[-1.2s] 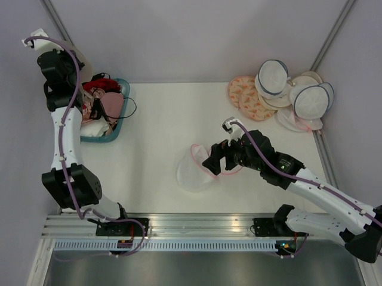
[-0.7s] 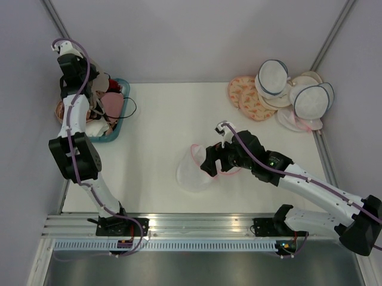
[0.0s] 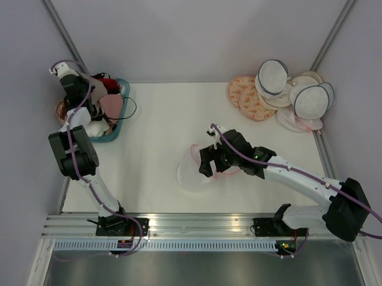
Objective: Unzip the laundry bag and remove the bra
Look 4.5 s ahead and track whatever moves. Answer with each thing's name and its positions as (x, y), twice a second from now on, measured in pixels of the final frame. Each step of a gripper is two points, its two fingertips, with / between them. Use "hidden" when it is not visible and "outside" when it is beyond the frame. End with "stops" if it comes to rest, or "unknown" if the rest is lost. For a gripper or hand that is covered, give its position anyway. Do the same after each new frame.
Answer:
beige bra: (93, 90) (88, 96) stops
white mesh laundry bag with pink trim: (207, 165) (207, 165) (207, 165) (207, 165) (207, 165) (210, 165) (226, 159) (232, 157) (226, 157) (226, 157)
robot's left gripper: (87, 81)/(87, 81) (75, 109)/(84, 94) (84, 109)/(93, 94) (139, 125)/(151, 121) (151, 152)/(162, 153) (151, 158)/(163, 159) (151, 161)/(162, 162) (150, 163)/(161, 164) (150, 165)/(161, 166) (151, 166)/(162, 167)
robot's right gripper: (200, 170)/(216, 162) (201, 169)/(217, 160) (221, 149)/(242, 147) (238, 155)/(257, 159) (237, 164)/(248, 167) (244, 161)/(244, 161) (271, 134)/(271, 134) (238, 143)/(238, 143) (207, 161)/(225, 152) (216, 157)/(238, 151)

